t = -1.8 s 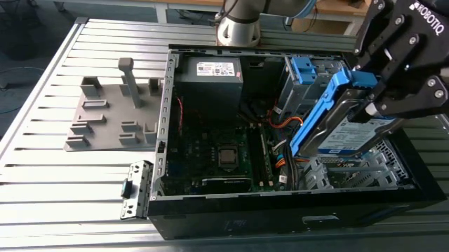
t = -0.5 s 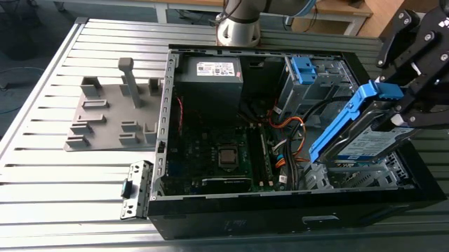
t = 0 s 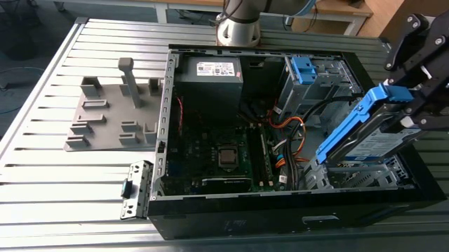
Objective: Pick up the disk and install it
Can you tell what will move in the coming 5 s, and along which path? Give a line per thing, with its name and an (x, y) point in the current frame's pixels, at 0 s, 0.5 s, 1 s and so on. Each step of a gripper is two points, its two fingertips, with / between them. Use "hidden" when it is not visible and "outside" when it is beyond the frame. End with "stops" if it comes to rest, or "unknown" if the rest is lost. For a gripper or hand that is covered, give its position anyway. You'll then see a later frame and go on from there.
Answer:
hard disk in blue caddy: (374, 126) (381, 128) (385, 129) (386, 129) (385, 128) (384, 127) (383, 127) (382, 126) (380, 128) (379, 130) (378, 131)
gripper: (380, 109)/(390, 127) (389, 110)/(399, 128) (393, 112)/(403, 130) (393, 112)/(403, 130) (393, 112)/(403, 130) (392, 112)/(402, 130) (390, 108)/(399, 126) (389, 110)/(399, 127) (387, 111)/(397, 129) (387, 113)/(396, 131) (387, 115)/(396, 133)

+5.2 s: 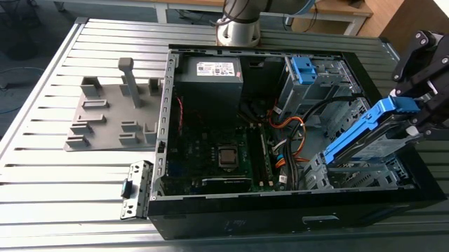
hard disk in blue caddy: (377, 132) (373, 136) (368, 139) (363, 143) (358, 145) (356, 147) (355, 148) (345, 160) (340, 167) stops
gripper: (387, 116)/(396, 133) (384, 119)/(392, 137) (379, 123)/(387, 140) (375, 127)/(383, 144) (372, 131)/(379, 148) (369, 134)/(376, 150) (369, 134)/(376, 150) (368, 131)/(377, 153) (368, 132)/(377, 153) (370, 137)/(374, 148) (372, 142)/(372, 142)

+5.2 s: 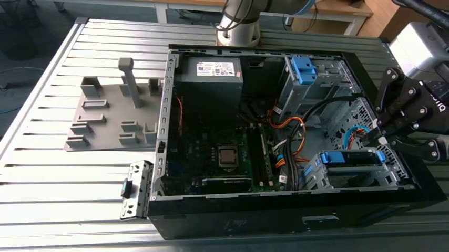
gripper: (372, 142)/(372, 142) (372, 142)/(372, 142) (374, 143)/(375, 143) (382, 146)/(382, 147) (387, 148)/(387, 148) (390, 149)/(390, 149) (395, 150)/(395, 150) (397, 147)/(397, 147) stops

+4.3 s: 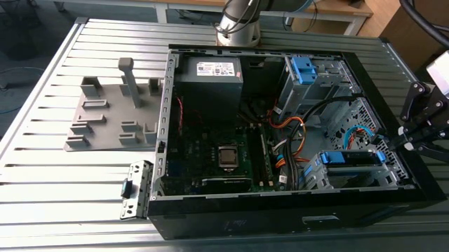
gripper: (397, 147)/(398, 147) (397, 147)/(398, 147) (396, 143)/(400, 152) (394, 138)/(402, 156) (394, 138)/(402, 156) (392, 135)/(400, 153) (389, 131)/(397, 148) (388, 129)/(396, 146) (387, 128)/(394, 145) (386, 127)/(393, 143) (384, 125)/(392, 142)

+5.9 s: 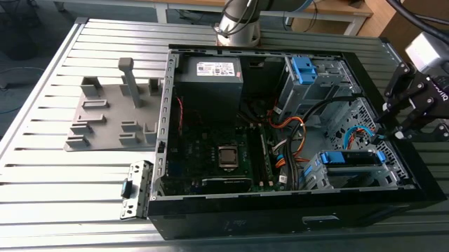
gripper: (382, 122)/(390, 138) (382, 123)/(390, 139) (380, 121)/(387, 136) (380, 122)/(388, 138) (380, 123)/(387, 138) (380, 124)/(387, 137) (382, 128)/(384, 133) (382, 128)/(384, 133) (381, 128)/(384, 132) (381, 127)/(383, 132) (381, 134)/(384, 138)

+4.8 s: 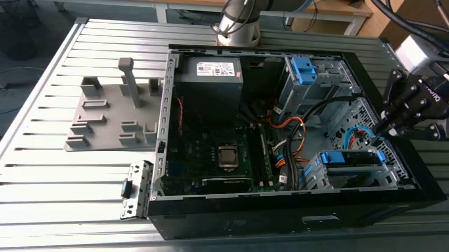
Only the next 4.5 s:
gripper: (381, 131)/(383, 136) (381, 137)/(383, 142) (380, 142)/(382, 147) (379, 144)/(382, 149) (377, 147)/(380, 152) (374, 147)/(376, 152) (372, 146)/(374, 151) stops

